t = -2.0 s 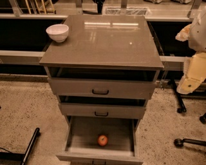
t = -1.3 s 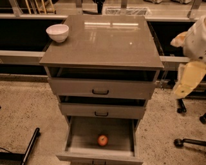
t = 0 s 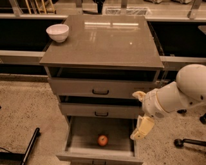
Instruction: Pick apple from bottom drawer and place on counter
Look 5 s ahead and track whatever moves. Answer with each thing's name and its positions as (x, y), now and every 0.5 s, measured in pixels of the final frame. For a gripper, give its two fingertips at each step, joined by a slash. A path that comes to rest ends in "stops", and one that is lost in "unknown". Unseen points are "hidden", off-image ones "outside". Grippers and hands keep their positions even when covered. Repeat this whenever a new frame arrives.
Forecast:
robot gripper: (133, 95)/(131, 138) (128, 112)/(125, 153) (128, 128)/(121, 163) (124, 126)/(117, 160) (114, 112)/(109, 145) (105, 113)/(103, 144) (100, 116)/(101, 145) (102, 122)/(102, 150) (105, 126)/(103, 154) (106, 128)/(103, 153) (108, 127)/(102, 148)

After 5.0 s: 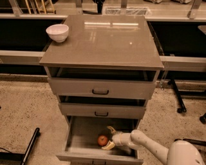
red apple: (103, 140) (103, 140) (103, 140) (101, 139) (106, 136) (115, 131) (121, 130) (117, 129) (111, 126) (108, 126) (108, 130)
robot gripper: (108, 127)/(102, 148) (107, 128)/(102, 149) (104, 132)/(101, 147) (101, 132)/(98, 145) (105, 129)/(104, 142) (114, 124)/(113, 138) (119, 123)/(118, 138) (114, 121)/(115, 137) (107, 118)/(110, 136) (103, 117)/(108, 137) (103, 121)/(108, 141)

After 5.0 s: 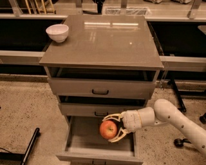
red apple: (108, 130) (100, 114) (96, 95) (95, 93) (92, 85) (94, 65) (104, 51) (103, 49) (101, 46) (103, 42) (104, 40)
robot gripper: (103, 121)/(108, 141) (95, 104)/(100, 125) (92, 85)/(95, 107) (90, 83)/(94, 104) (86, 76)/(91, 96) (91, 56)/(92, 76) (103, 41)/(99, 60) (103, 41)/(98, 57) (102, 38)/(96, 53) (104, 35)/(97, 48) (106, 34)/(98, 46)

